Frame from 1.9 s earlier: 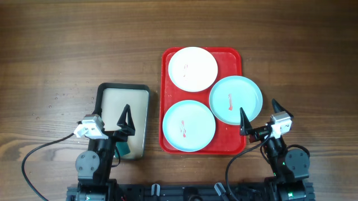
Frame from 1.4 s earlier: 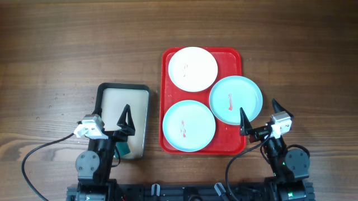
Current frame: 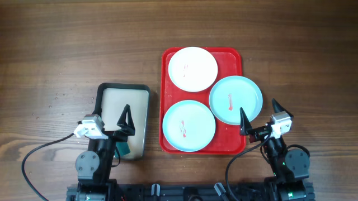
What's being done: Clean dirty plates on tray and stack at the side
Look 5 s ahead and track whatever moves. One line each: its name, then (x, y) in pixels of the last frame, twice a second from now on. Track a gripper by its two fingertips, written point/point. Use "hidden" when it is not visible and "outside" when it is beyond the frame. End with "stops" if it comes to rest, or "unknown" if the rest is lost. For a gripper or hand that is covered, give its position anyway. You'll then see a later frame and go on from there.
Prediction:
light blue plate: (189, 126) (189, 126) (189, 126) (189, 126) (189, 126) (189, 126) (188, 125) (187, 125) (186, 123) (187, 119) (185, 118)
green and yellow sponge: (121, 149) (121, 149) (121, 149) (121, 149) (124, 132) (127, 115) (131, 104) (136, 98) (149, 101) (174, 120) (179, 124)
robot's left gripper: (100, 108)/(126, 106) (102, 95)/(129, 100) (103, 92)/(132, 82) (117, 145)/(130, 136) (123, 133)/(123, 133) (119, 108)/(129, 104) (127, 110)/(127, 110) (127, 96)/(127, 96) (154, 99)/(154, 99) (176, 124)/(176, 124) (186, 119)/(186, 119)
robot's right gripper: (242, 108)/(271, 100) (237, 114)/(266, 96) (226, 90)/(249, 85) (216, 99)/(228, 100) (217, 99)/(227, 100) (217, 100)/(227, 101) (220, 106)/(230, 107) (212, 129)/(217, 129) (210, 123)/(210, 123) stops

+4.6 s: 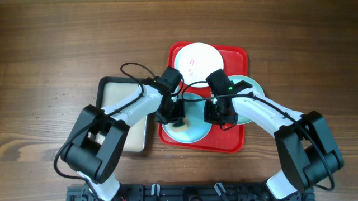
light blue plate: (187, 118) (185, 118) (187, 115) (185, 117) (184, 116) (190, 107) (200, 94) (200, 103) (192, 98) (189, 89) (184, 92)
green and yellow sponge: (180, 124) (178, 123) (191, 115) (178, 118) (171, 115) (157, 114) (129, 117) stops
robot's left gripper: (180, 121)/(181, 121) (178, 121)/(178, 121) (191, 112)/(191, 112) (184, 118)/(184, 118) (178, 106)/(178, 106) (126, 99)/(126, 99) (118, 110)/(128, 106) (117, 102)/(142, 92) stops
robot's right gripper: (210, 121)/(211, 121) (209, 121)/(209, 121) (211, 121)/(211, 121) (209, 122)/(209, 122) (209, 122)/(209, 122) (208, 120)/(208, 120) (226, 92)/(226, 92) (221, 98)/(221, 98) (214, 95)/(214, 95) (208, 87)/(208, 87) (202, 90)/(202, 90)

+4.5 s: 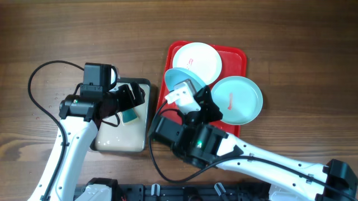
light blue plate: (187, 89) (184, 92) (221, 92) (263, 92) (286, 92) stops
mint green plate: (236, 100) (236, 100) (236, 100) (236, 100) (236, 100) (236, 100) (233, 102) (206, 113) (194, 118) stops
robot's left gripper: (117, 103)/(142, 93) (117, 103)/(142, 93) (117, 103)/(142, 93) (117, 103)/(142, 93) (117, 103)/(142, 93) (117, 103)/(142, 93) (117, 103)/(142, 93) (117, 103)/(142, 93) (116, 114)/(139, 103) (131, 122)/(131, 122) (117, 115)/(140, 104)
robot's right gripper: (206, 87)/(207, 87) (202, 90)/(202, 90) (239, 86)/(240, 86) (325, 95)/(325, 95) (306, 101)/(310, 107) (261, 92)/(271, 95) (259, 109)/(259, 109) (226, 111)/(226, 111) (218, 97)/(227, 97) stops

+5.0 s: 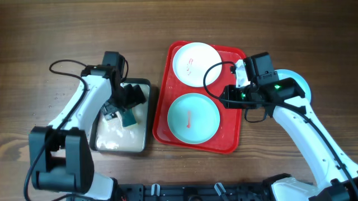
white plate: (197, 65) (197, 65) (197, 65) (197, 65) (197, 65) (198, 64) (200, 63) (203, 62) stops
mint green plate: (194, 118) (194, 118) (194, 118) (194, 118) (194, 118) (194, 115) (193, 110) stops
green and yellow sponge: (128, 118) (129, 120) (130, 122) (131, 123) (152, 101) (188, 110) (187, 113) (189, 107) (196, 112) stops
robot's left gripper: (118, 117)/(141, 105) (127, 113)/(127, 113) (122, 111)/(131, 107) (128, 120)/(129, 120) (155, 85)/(155, 85) (185, 116)/(185, 116) (194, 112)/(194, 112) (183, 100)/(183, 100) (201, 109)/(201, 109) (175, 114)/(175, 114) (209, 115)/(209, 115)
robot's right gripper: (221, 99)/(229, 99) (221, 100)/(230, 100) (221, 101)/(230, 101) (227, 105)/(235, 106) (223, 101)/(229, 102) (218, 111)/(218, 111) stops

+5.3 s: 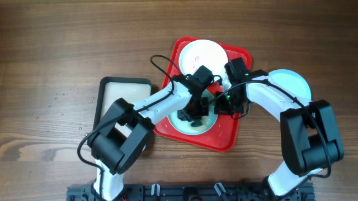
mint green plate: (192, 111) (191, 109) (197, 110) (204, 111) (208, 104) (211, 95) (221, 89) (231, 84) (250, 84) (271, 86) (291, 88)
green and yellow sponge: (197, 122) (174, 111) (154, 114) (134, 117) (129, 117) stops
robot's left gripper: (196, 119)/(196, 119) (168, 108)/(168, 108) (137, 86)/(137, 86) (122, 114)/(126, 112) (119, 107)/(141, 97) (118, 103)/(142, 92) stops
robot's right gripper: (216, 112)/(216, 112) (215, 112)/(215, 112) (216, 110)/(216, 110) (228, 115)/(228, 115) (235, 91)/(235, 91) (230, 86)/(231, 86) (238, 80)/(238, 79) (235, 69)/(235, 69) (223, 70)/(223, 69) (265, 83)/(265, 83) (310, 106)/(310, 106)

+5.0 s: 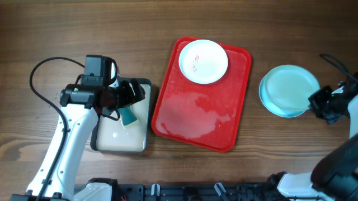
white plate: (204, 61) (204, 61) (204, 61) (205, 77) (203, 91) (200, 105) stops
mint green plate: (291, 88) (285, 93) stops
green and yellow sponge: (128, 117) (128, 117) (128, 117) (128, 117) (128, 117) (129, 117) (130, 120) (130, 121) (127, 121) (123, 104) (124, 113)
robot's left gripper: (118, 103)/(142, 92) (118, 103)/(142, 92) (118, 103)/(142, 92) (118, 103)/(142, 92) (118, 101)/(142, 90) (116, 111)/(134, 102) (129, 121)/(129, 121) (118, 113)/(126, 108) (120, 111)/(120, 111) (118, 95)/(118, 95) (115, 109)/(128, 105)
robot's right gripper: (310, 106)/(310, 106) (271, 69)/(278, 73) (220, 62)/(231, 62) (229, 77)/(229, 77) (232, 107)/(232, 107) (225, 93)/(231, 94) (231, 99)/(238, 99) (229, 100)/(241, 100) (232, 100)/(246, 100) (224, 104)/(233, 104) (222, 105)/(222, 105)

